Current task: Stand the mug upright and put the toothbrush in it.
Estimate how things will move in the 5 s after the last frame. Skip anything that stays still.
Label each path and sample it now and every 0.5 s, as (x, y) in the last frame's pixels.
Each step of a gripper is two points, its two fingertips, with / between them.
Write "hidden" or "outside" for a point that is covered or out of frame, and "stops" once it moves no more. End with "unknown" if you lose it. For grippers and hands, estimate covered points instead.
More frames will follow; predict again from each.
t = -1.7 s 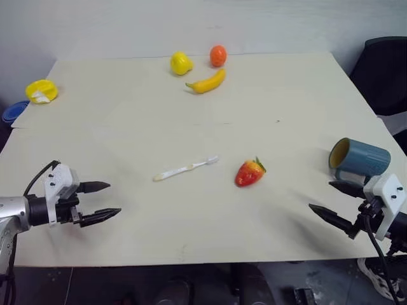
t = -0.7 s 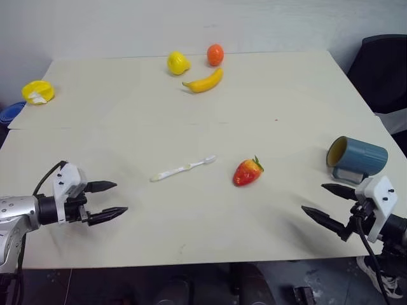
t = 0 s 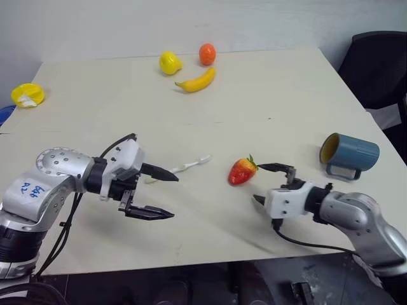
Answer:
red strawberry: (242, 171) (208, 154) (174, 138) (134, 141) (135, 152) (137, 163) (143, 165) (149, 162) (153, 160) (155, 160) (128, 154)
blue mug: (349, 155) (339, 151) (329, 147) (325, 145) (324, 144) (323, 143) (328, 145) (332, 147) (336, 148) (337, 149) (333, 147)
white and yellow toothbrush: (179, 169) (171, 171) (163, 173) (159, 174) (158, 174) (157, 174) (161, 172) (165, 171) stops
left gripper: (179, 180)/(175, 215) (152, 164)/(157, 196) (126, 148)/(138, 176) (100, 145)/(117, 169) (107, 150)/(120, 175) (115, 155)/(124, 181) (124, 156)/(134, 176) (133, 163)/(143, 174) (145, 167)/(153, 170) (158, 162)/(164, 162) (133, 155)/(139, 155)
right gripper: (256, 165)/(252, 195) (215, 148)/(214, 171) (175, 131)/(176, 147) (138, 132)/(141, 148) (160, 136)/(161, 161) (181, 141)/(180, 173) (199, 148)/(197, 184) (206, 147)/(200, 183) (211, 146)/(203, 182) (211, 145)/(203, 179) (213, 147)/(205, 183)

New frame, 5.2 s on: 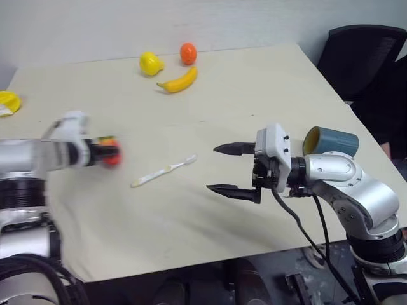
red strawberry: (109, 151) (64, 167) (18, 183) hidden (27, 181) (31, 178) hidden hidden hidden hidden hidden
blue mug: (330, 146) (334, 148) (338, 150) (341, 152) (342, 152) (344, 152) (305, 138) (256, 120) (209, 123) (184, 165) (186, 177)
white and yellow toothbrush: (165, 170) (168, 170) (170, 170) (174, 170) (176, 170) (178, 170) (174, 170) (169, 171) (166, 172) (161, 174) (162, 174)
left gripper: (114, 152)/(120, 151) (62, 149)/(60, 160) (9, 146)/(0, 169) (155, 151)/(155, 182) (217, 159)/(215, 193) (221, 156)/(220, 191) (192, 147)/(197, 178) (158, 135)/(169, 163) (138, 129)/(151, 154) (146, 129)/(155, 158) (148, 132)/(154, 161)
right gripper: (213, 149)/(206, 186) (216, 149)/(210, 185) (219, 149)/(213, 184) (272, 170)/(259, 191) (329, 179)/(317, 197) (338, 171)/(327, 186) (295, 153)/(287, 164) (243, 133)/(237, 139) (195, 135)/(189, 139) (177, 182)/(169, 187) (200, 204)/(192, 224)

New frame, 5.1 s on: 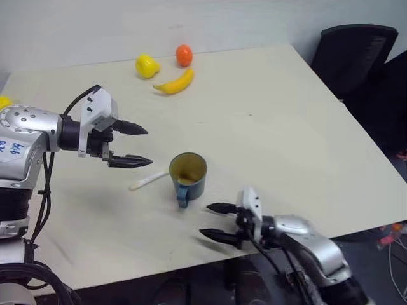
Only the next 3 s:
blue mug: (188, 178) (201, 176) (204, 176) stops
white and yellow toothbrush: (162, 173) (174, 170) (177, 166) (185, 144) (202, 91) (221, 115) (214, 158)
left gripper: (148, 133)/(153, 161) (172, 159)/(170, 184) (182, 157)/(181, 173) (189, 137)/(191, 145) (200, 84)/(207, 89) (220, 109)/(227, 113) (224, 132)/(233, 145)
right gripper: (206, 207)/(199, 231) (269, 175)/(265, 213) (278, 167)/(269, 206) (280, 163)/(270, 202) (278, 161)/(266, 201) stops

